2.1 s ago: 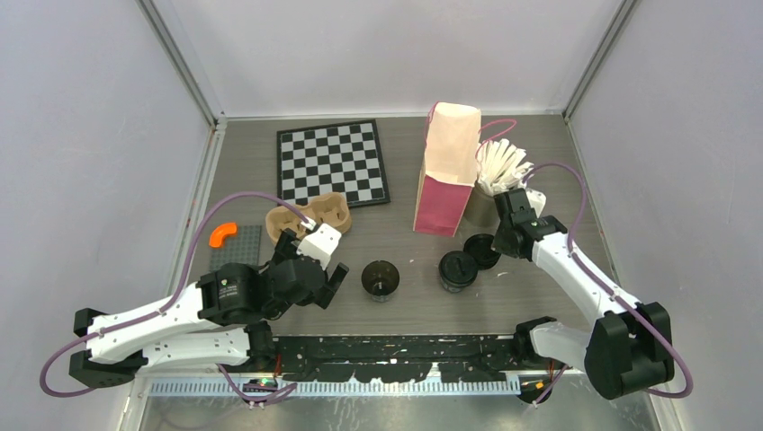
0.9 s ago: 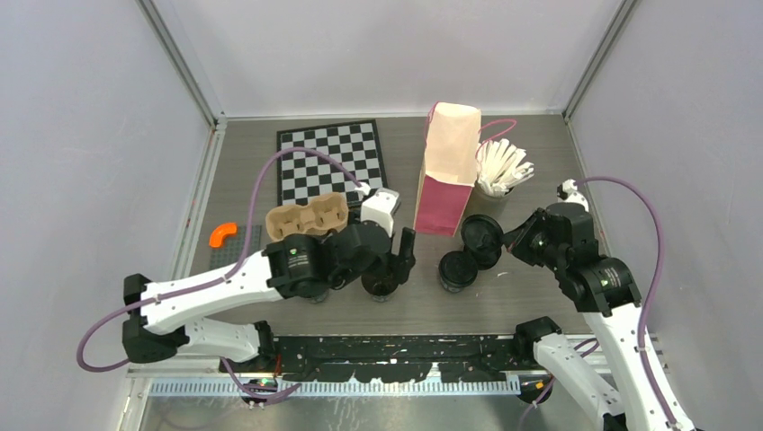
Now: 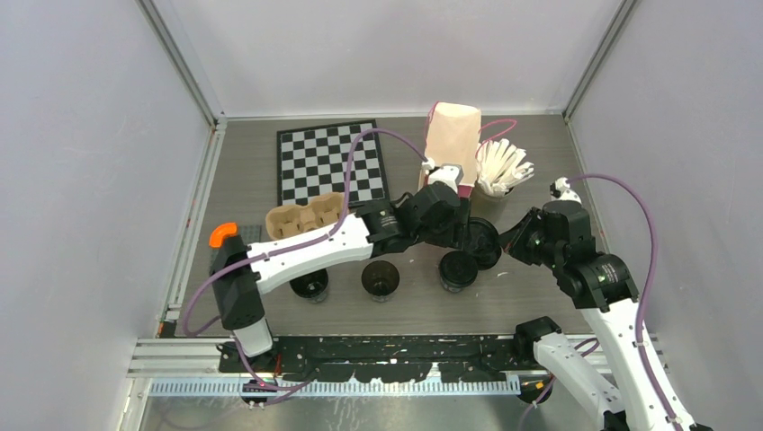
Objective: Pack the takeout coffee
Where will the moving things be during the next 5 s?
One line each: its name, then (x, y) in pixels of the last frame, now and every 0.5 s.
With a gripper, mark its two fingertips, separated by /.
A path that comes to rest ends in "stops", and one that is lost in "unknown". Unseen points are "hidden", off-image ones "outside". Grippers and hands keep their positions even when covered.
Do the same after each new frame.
black cup lid: (479, 236) (472, 237) (421, 232) (406, 221) (403, 216) (402, 217) (403, 218) (403, 218) (403, 220) stops
robot's left gripper: (447, 231)/(469, 235) (455, 231)/(456, 231) (400, 229)/(401, 228) (399, 230)/(399, 229) (397, 224)/(397, 222) (398, 228)/(397, 226) (399, 228)/(398, 227) (398, 229)/(397, 227) (398, 232)/(398, 230) stops
robot's right gripper: (499, 239)/(499, 239) (484, 234)/(498, 240) (468, 221)/(490, 216) (448, 207)/(468, 186) (396, 256)/(414, 217) (390, 239)/(414, 203) (388, 238)/(410, 203) (389, 242)/(412, 205) (394, 249)/(414, 208) stops

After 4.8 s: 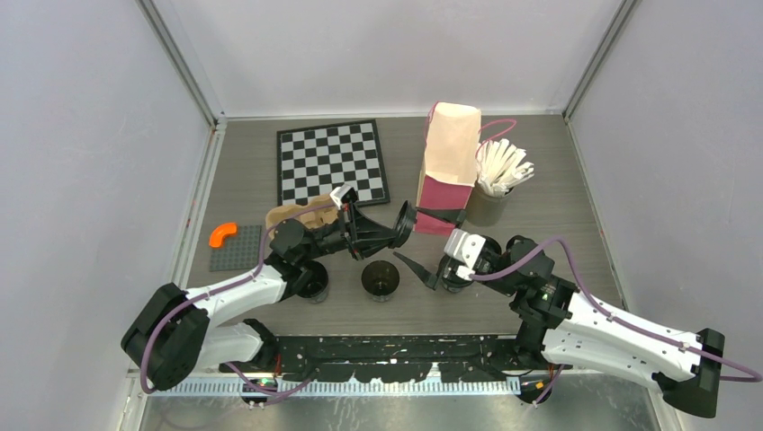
black cup lid: (404, 224) (407, 228) (410, 231) (414, 229) (408, 236) (396, 255) (383, 274) stops
robot's left gripper: (400, 235)/(399, 233) (402, 239)/(401, 238) (410, 243)/(409, 240) (377, 240)/(380, 226) (292, 238)/(325, 232) (261, 257)/(296, 260) (243, 262)/(277, 263) (240, 263)/(274, 263) stops
robot's right gripper: (394, 251)/(414, 209) (396, 249)/(416, 207) (400, 252)/(417, 212) (407, 249)/(427, 216) (399, 250)/(426, 235) (381, 265)/(413, 255) (364, 286)/(394, 271) stops

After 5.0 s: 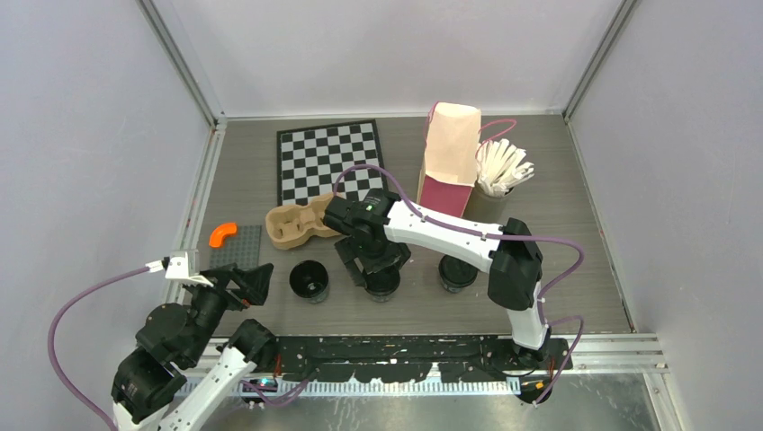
black cup lid: (380, 279) (380, 279) (380, 279) (380, 279) (380, 279) (381, 280) (386, 283) (394, 286) stops
dark coffee cup: (380, 281) (380, 281) (380, 281) (380, 281) (380, 281) (381, 282) (386, 285) (394, 288) stops
robot's left gripper: (236, 262)/(270, 261) (238, 262)/(272, 261) (298, 258)/(327, 261) (340, 276)/(359, 273) (350, 276)/(365, 272) (358, 281)/(366, 278) (371, 282)/(377, 282) (377, 283)/(382, 282) (378, 283)/(384, 282) (382, 282)/(387, 282) (375, 280)/(392, 279)
robot's right gripper: (366, 285)/(398, 268) (367, 282)/(398, 265) (382, 259)/(410, 251) (384, 262)/(405, 256) (382, 275)/(398, 270) (382, 278)/(396, 274) (393, 275)/(410, 271) (398, 278)/(413, 274) stops

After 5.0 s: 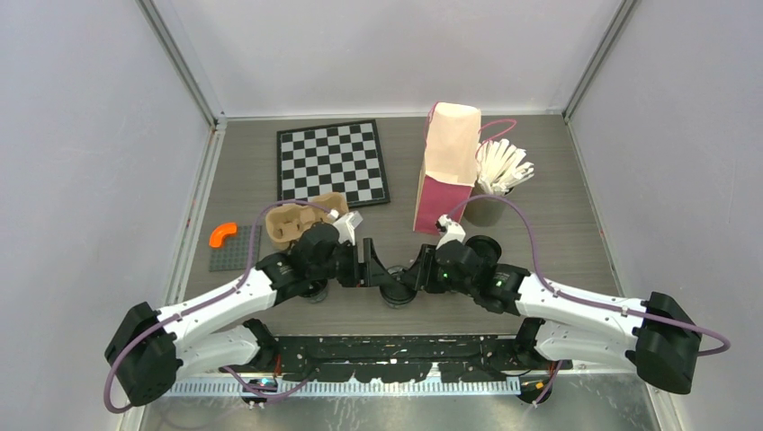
robot's left gripper: (375, 280)/(392, 279) (381, 286)/(391, 285) (382, 283)/(390, 283) (383, 283)/(390, 283) (383, 283)/(390, 283) (384, 284)/(390, 284) (386, 285)/(392, 285) (390, 287)/(395, 286) (390, 287)/(396, 286) (384, 289)/(393, 288) (359, 278)/(376, 277)
robot's right gripper: (404, 279)/(414, 279) (404, 279)/(416, 280) (416, 274)/(429, 273) (411, 276)/(421, 275) (409, 275)/(416, 275) (411, 276)/(417, 276) (410, 272)/(416, 272) (406, 270)/(418, 271) (414, 282)/(431, 282) (408, 283)/(418, 282) (397, 288)/(404, 285)

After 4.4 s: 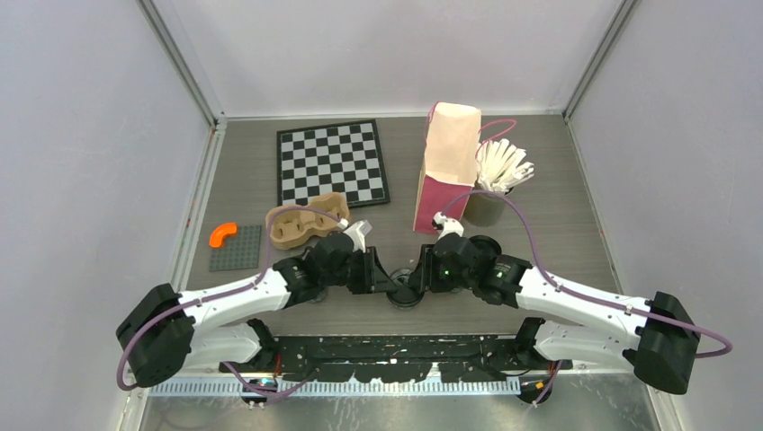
robot's left gripper: (388, 288)/(394, 287) (359, 277)/(377, 276) (368, 285)/(379, 285) (375, 286)/(380, 286) (374, 287)/(378, 287) (358, 278)/(373, 274) (366, 307)/(381, 301) (375, 298)/(387, 293) (386, 284)/(395, 283) (392, 281)/(400, 281) (391, 279)/(399, 280)
robot's right gripper: (411, 282)/(421, 282) (397, 288)/(405, 285) (396, 289)/(403, 285) (399, 289)/(406, 286) (399, 290)/(405, 287) (402, 290)/(409, 289) (399, 287)/(406, 287) (402, 287)/(409, 287) (410, 289)/(424, 289) (423, 276)/(436, 274) (419, 275)/(432, 275)

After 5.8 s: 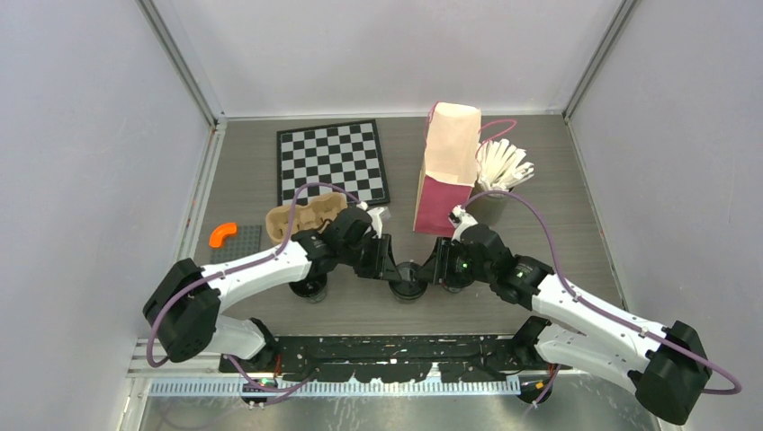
black cup lid: (408, 280) (408, 280) (411, 280) (412, 280) (412, 280) (411, 280) (410, 280) (410, 280) (413, 275) (449, 247) (498, 223)
dark coffee cup: (408, 282) (408, 282) (411, 282) (412, 282) (412, 282) (411, 282) (410, 282) (410, 282) (413, 277) (449, 250) (497, 227)
robot's left gripper: (389, 277)/(397, 278) (391, 279)/(399, 279) (395, 280)/(401, 280) (388, 273)/(404, 273) (337, 228)/(370, 235) (299, 268)/(331, 279) stops
robot's right gripper: (417, 275)/(426, 276) (417, 276)/(426, 276) (421, 274)/(428, 274) (417, 264)/(441, 262) (406, 275)/(433, 263) (399, 280)/(428, 261) (398, 285)/(424, 265) (397, 284)/(425, 264) (400, 280)/(426, 262) (420, 253)/(451, 242) (491, 230)/(528, 232)

